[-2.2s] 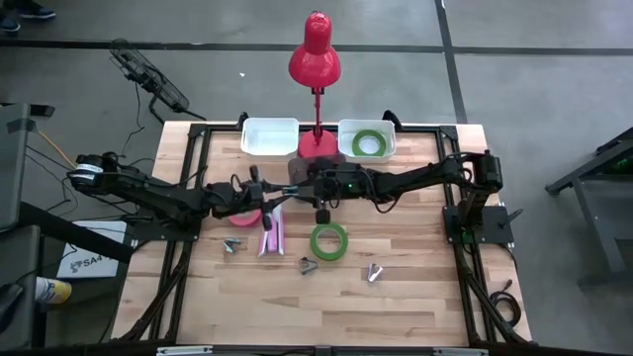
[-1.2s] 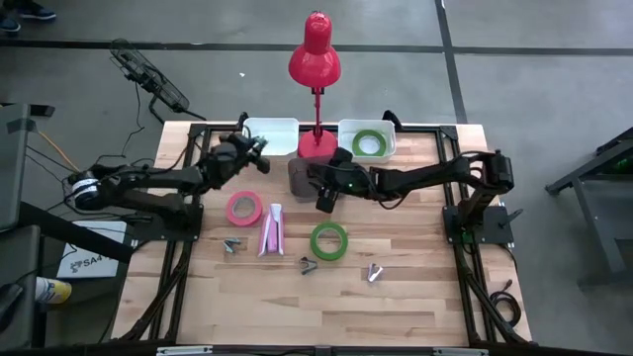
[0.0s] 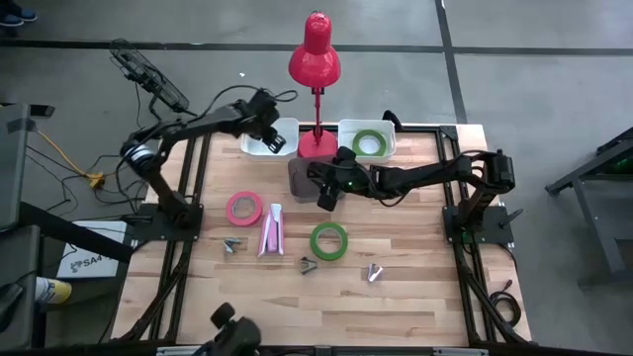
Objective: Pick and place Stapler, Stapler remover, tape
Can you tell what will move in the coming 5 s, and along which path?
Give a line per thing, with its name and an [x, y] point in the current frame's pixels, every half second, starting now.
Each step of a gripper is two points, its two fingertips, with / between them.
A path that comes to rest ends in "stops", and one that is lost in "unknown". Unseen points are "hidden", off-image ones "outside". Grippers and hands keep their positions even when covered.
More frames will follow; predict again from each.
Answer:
robot's left gripper: [270, 132]/[274, 136] [268, 139]/[271, 144] [265, 136]/[269, 144] [259, 132]/[266, 146] [259, 133]/[268, 147] [245, 163]/[251, 179] [230, 206]/[230, 223] [231, 221]/[225, 239] [228, 228]/[224, 246] [226, 235]/[219, 252] [229, 235]/[222, 252]
robot's right gripper: [312, 180]/[318, 168] [313, 181]/[318, 168] [313, 181]/[318, 169] [315, 183]/[320, 171] [322, 181]/[326, 169] [329, 183]/[333, 170] [329, 185]/[333, 172] [329, 186]/[332, 173] [328, 190]/[331, 176] stops

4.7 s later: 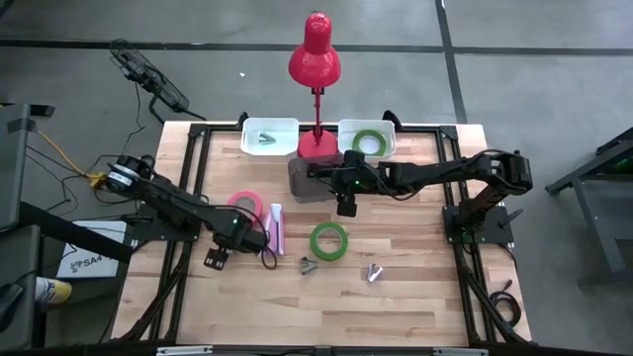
robot's left gripper: [227, 235]/[220, 252] [228, 235]/[221, 251] [236, 234]/[228, 250] [235, 236]/[229, 249] [233, 241]/[231, 247] [237, 243]/[235, 249] [245, 236]/[243, 242] [261, 223]/[261, 230] [264, 195]/[265, 201] [267, 173]/[268, 179] [268, 147]/[271, 152]

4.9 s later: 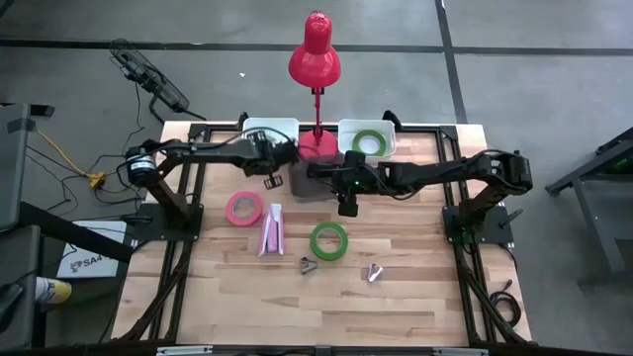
robot's left gripper: [268, 153]/[270, 159] [273, 135]/[276, 140] [273, 132]/[277, 136] [275, 134]/[280, 137] [274, 135]/[281, 139] [271, 134]/[279, 139] [268, 136]/[276, 141] [263, 132]/[270, 137] [260, 143]/[267, 150] [252, 159]/[258, 168] [256, 176]/[262, 185]
robot's right gripper: [331, 190]/[333, 177] [330, 190]/[333, 177] [330, 190]/[333, 176] [330, 190]/[333, 177] [330, 190]/[334, 177] [331, 190]/[335, 177] [331, 190]/[335, 177] [331, 190]/[335, 177] [337, 193]/[340, 180] [349, 209]/[350, 196] [366, 228]/[361, 216]

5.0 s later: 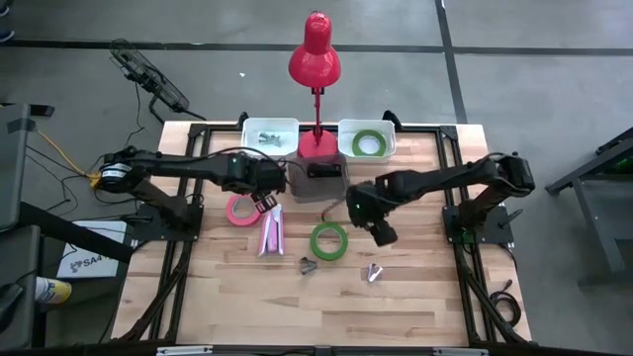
lavender staple remover: [374, 273] [374, 273] hidden hidden hidden hidden hidden hidden [357, 235] [343, 222] [330, 203]
robot's left gripper: [257, 177]/[262, 186] [258, 189]/[264, 198] [259, 206]/[265, 215] [257, 218]/[264, 227] [257, 219]/[264, 228] [257, 220]/[264, 229] [256, 221]/[264, 230] [257, 219]/[265, 228] [262, 218]/[270, 227] [278, 203]/[286, 212] [286, 183]/[293, 192]
robot's right gripper: [367, 231]/[362, 218] [377, 255]/[366, 241] [388, 269]/[371, 259] [383, 280]/[366, 269] [382, 278]/[366, 266] [385, 277]/[373, 265] [382, 274]/[377, 268] [376, 265]/[374, 260] [366, 242]/[365, 237] [347, 220]/[347, 216] [325, 201]/[326, 197]

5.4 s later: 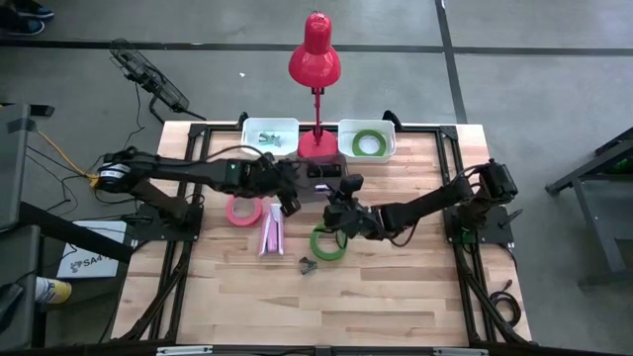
lavender staple remover: [323, 189] [321, 180] [315, 183] [315, 182] [314, 181] [314, 182] [314, 182] [312, 181] [309, 176] hidden hidden
robot's left gripper: [292, 176]/[299, 188] [302, 170]/[310, 186] [310, 172]/[317, 189] [310, 173]/[317, 188] [312, 178]/[315, 185] [313, 180]/[314, 184] [313, 181]/[314, 183] [312, 182]/[313, 183] [306, 177]/[307, 178] [296, 166]/[297, 167] [278, 140]/[280, 141]
robot's right gripper: [326, 188]/[327, 183] [326, 179]/[327, 175] [319, 182]/[320, 178] [317, 181]/[319, 177] [316, 182]/[318, 178] [316, 184]/[317, 179] [316, 184]/[317, 180] [315, 188]/[318, 179] [328, 175]/[334, 164] [325, 183]/[331, 171] [334, 187]/[337, 172]

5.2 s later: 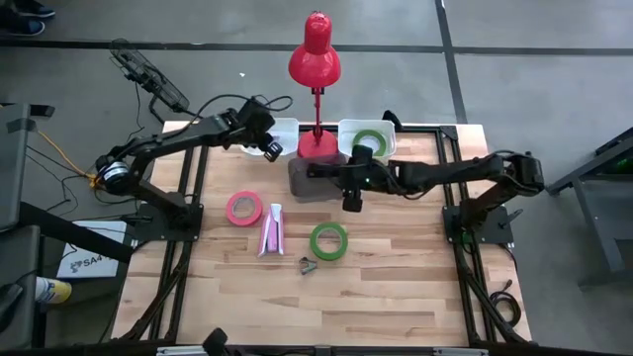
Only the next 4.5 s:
robot's left gripper: [271, 139]/[272, 140] [270, 138]/[271, 139] [281, 139]/[282, 140] [286, 139]/[287, 140] [283, 138]/[288, 140] [280, 136]/[287, 140] [275, 151]/[280, 157] [272, 157]/[277, 164] [270, 164]/[275, 172] [274, 189]/[277, 198]
robot's right gripper: [335, 183]/[337, 169] [338, 176]/[340, 162] [347, 158]/[350, 144] [360, 157]/[365, 143] [360, 159]/[365, 145] [361, 160]/[365, 146] [360, 162]/[365, 148] stops

